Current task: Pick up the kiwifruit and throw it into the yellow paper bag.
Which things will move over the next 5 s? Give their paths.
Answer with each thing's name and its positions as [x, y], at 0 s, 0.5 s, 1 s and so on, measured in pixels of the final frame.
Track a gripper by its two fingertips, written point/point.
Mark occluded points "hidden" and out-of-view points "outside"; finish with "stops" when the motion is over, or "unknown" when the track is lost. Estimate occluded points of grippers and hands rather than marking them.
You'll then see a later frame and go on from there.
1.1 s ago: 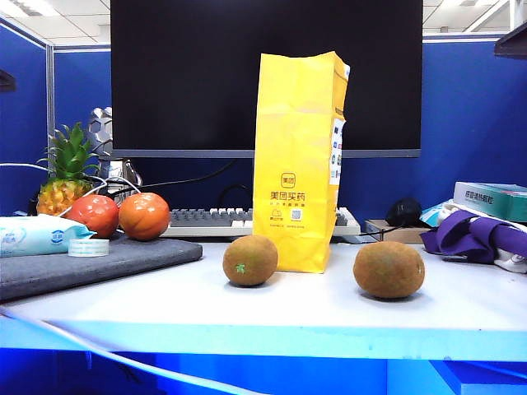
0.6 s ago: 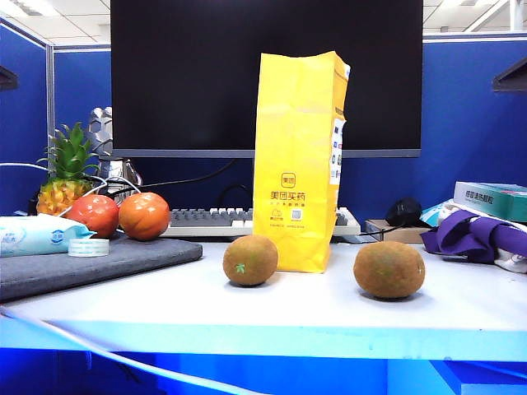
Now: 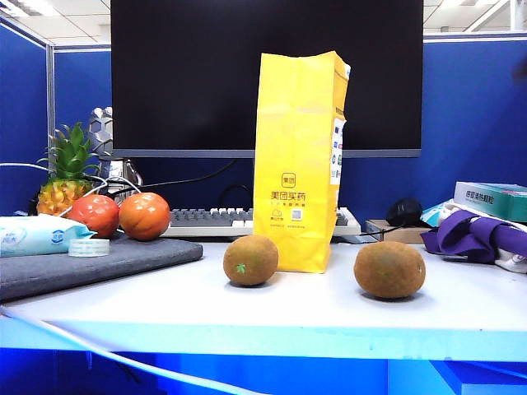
large brown kiwifruit: [389, 269] [389, 269] [389, 269] [390, 268] [391, 248] [383, 208] [367, 59] hidden [319, 17] hidden hidden
robot's left gripper: outside/[27, 21] [70, 65]/[107, 32] [106, 90]/[135, 49] [143, 75]/[173, 25] [144, 73]/[175, 23] [138, 75]/[173, 33] outside outside outside outside outside
robot's right gripper: outside [448, 119]/[511, 145] [402, 197]/[461, 215] [385, 241]/[439, 260] [386, 252]/[422, 265] [378, 210]/[409, 222] [380, 31]/[408, 50] outside [309, 1]/[346, 26] outside outside

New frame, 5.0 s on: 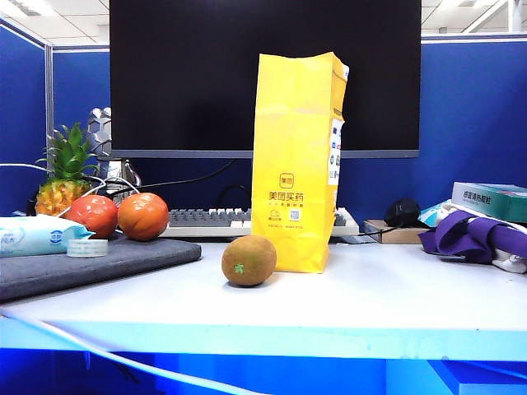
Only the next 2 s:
robot's left gripper: outside [4, 16]/outside [25, 72]/[61, 48] [1, 118]/[49, 103] outside/[38, 121]
robot's right gripper: outside outside [510, 7]/outside [508, 62]/outside [517, 85]/outside

